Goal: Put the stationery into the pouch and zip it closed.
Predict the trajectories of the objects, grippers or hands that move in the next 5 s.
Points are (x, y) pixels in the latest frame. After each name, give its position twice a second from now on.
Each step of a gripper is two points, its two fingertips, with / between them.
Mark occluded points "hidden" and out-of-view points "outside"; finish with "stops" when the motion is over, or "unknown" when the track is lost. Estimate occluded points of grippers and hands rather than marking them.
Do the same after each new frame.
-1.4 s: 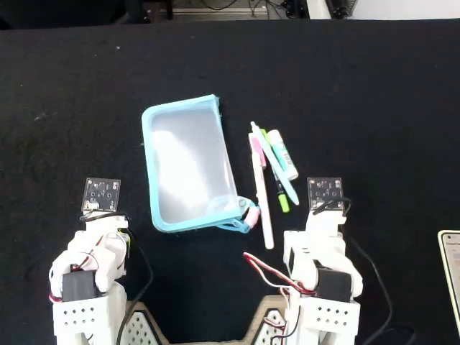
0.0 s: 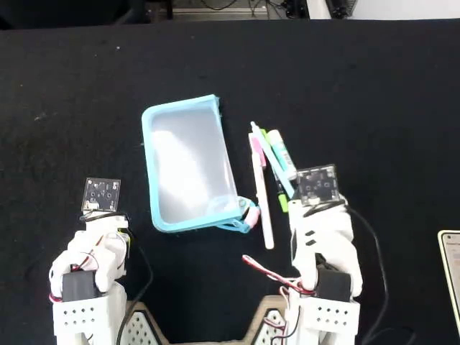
left gripper: (112, 220)/(122, 221) (112, 220)/(122, 221) (111, 212)/(122, 214) (107, 194)/(126, 196) (103, 172)/(130, 176) (107, 168)/(136, 173) (115, 176)/(141, 181) stops
right gripper: (303, 201)/(313, 200) (254, 215)/(262, 209) (236, 206)/(245, 200) (231, 198)/(243, 190) (226, 192)/(243, 182) (224, 190)/(244, 178) (227, 199)/(250, 184) (231, 208)/(254, 190) (232, 212)/(253, 193) (233, 215)/(253, 196) (234, 214)/(253, 198)

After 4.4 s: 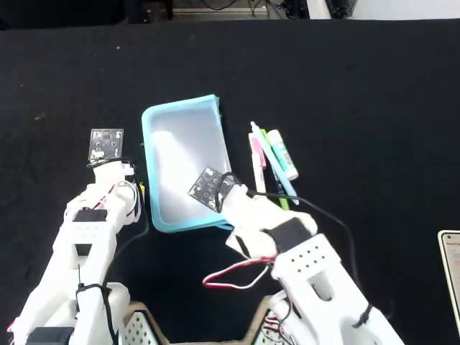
translucent blue zipper pouch: (190, 165) (190, 164) (190, 163) (189, 162) (187, 154) (183, 149) (183, 154) (183, 159) (183, 160) (183, 160) (189, 160)
right gripper: (233, 215)/(253, 196) (234, 214)/(253, 198) (236, 212)/(253, 199) (237, 211)/(251, 199) (241, 207)/(250, 197) (233, 193)/(243, 184) (233, 204)/(242, 192) (234, 215)/(241, 201) (233, 214)/(244, 196) (235, 213)/(246, 200) (249, 205)/(260, 195)

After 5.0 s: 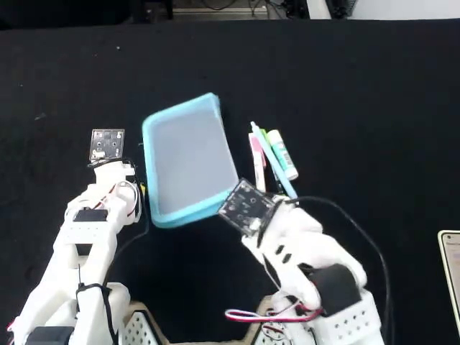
translucent blue zipper pouch: (189, 160) (193, 168) (194, 172) (195, 172) (195, 172) (195, 171) (194, 170) (194, 170) (195, 171) stops
left gripper: (117, 179)/(143, 184) (117, 179)/(143, 184) (117, 179)/(143, 184) (110, 180)/(136, 183) (92, 183)/(118, 180) stops
right gripper: (249, 205)/(260, 195) (244, 211)/(261, 197) (243, 213)/(262, 201) (225, 237)/(241, 220) (225, 239)/(240, 221) (235, 231)/(249, 217) (248, 224)/(259, 213) (242, 232)/(254, 219) (243, 235)/(255, 222) (248, 233)/(260, 221) (251, 232)/(264, 221)

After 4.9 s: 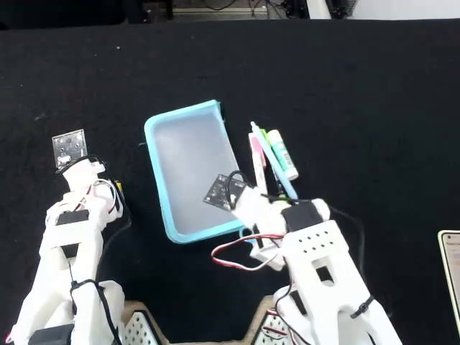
translucent blue zipper pouch: (198, 172) (198, 172) (197, 172) (194, 169) (184, 155) (172, 140) (161, 134) (156, 136) (154, 138) (155, 139) (158, 138)
left gripper: (92, 183)/(118, 180) (92, 182)/(117, 179) (91, 181)/(117, 178) (94, 179)/(120, 176) (106, 170)/(132, 170) (124, 169)/(149, 174) (137, 173)/(161, 182) (133, 175)/(158, 183) (122, 176)/(147, 181) (124, 173)/(151, 180) (129, 170)/(159, 179)
right gripper: (252, 232)/(264, 221) (248, 233)/(260, 222) (245, 233)/(255, 224) (242, 226)/(248, 220) (223, 202)/(229, 194) (201, 190)/(206, 182) (185, 189)/(191, 182) (181, 196)/(187, 189) (182, 208)/(188, 200) (185, 208)/(190, 200) (188, 205)/(194, 197)

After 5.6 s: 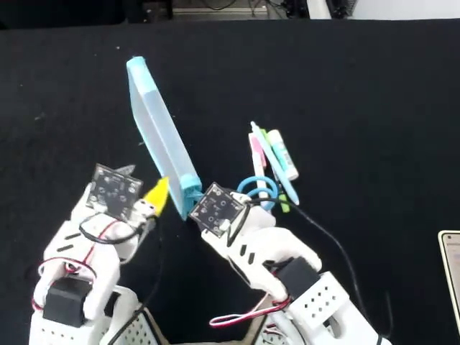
translucent blue zipper pouch: (161, 138) (170, 136) (176, 134) (165, 135) (145, 142) (145, 142) (146, 142) (148, 140) (149, 137) (148, 131) (143, 128)
left gripper: (135, 165)/(167, 177) (144, 166)/(175, 179) (138, 172)/(170, 185) (106, 162)/(139, 167) (99, 169)/(134, 173) (120, 180)/(152, 193) (137, 185)/(166, 203) (147, 179)/(172, 201) (143, 174)/(168, 194) (132, 169)/(161, 184) (124, 166)/(154, 180)
right gripper: (193, 201)/(198, 193) (193, 201)/(198, 193) (193, 201)/(198, 193) (183, 211)/(189, 203) (178, 217)/(184, 209) (178, 217)/(184, 209) (178, 217)/(184, 209) (179, 217)/(185, 209) (180, 218)/(185, 210) (183, 213)/(189, 205) (183, 211)/(188, 203)

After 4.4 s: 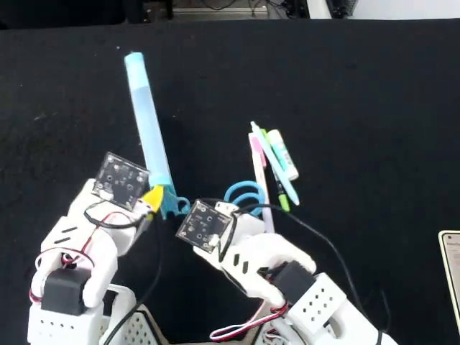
translucent blue zipper pouch: (149, 132) (144, 128) (142, 129) (140, 130) (139, 132) (137, 132) (129, 131) (135, 134) (145, 137) (154, 141) (162, 143)
left gripper: (134, 170)/(162, 185) (124, 166)/(154, 179) (126, 167)/(154, 184) (128, 169)/(153, 190) (130, 170)/(153, 196) (132, 167)/(149, 186) (124, 165)/(134, 173) (120, 162)/(128, 166) (123, 164)/(131, 167) (126, 165)/(135, 168) (127, 165)/(135, 169)
right gripper: (183, 213)/(189, 206) (183, 211)/(189, 203) (180, 214)/(185, 206) (176, 217)/(182, 208) (172, 221)/(178, 211) (172, 221)/(178, 211) (179, 213)/(187, 202) (170, 217)/(187, 195) (161, 216)/(177, 193) (152, 216)/(168, 192) (148, 214)/(163, 190)

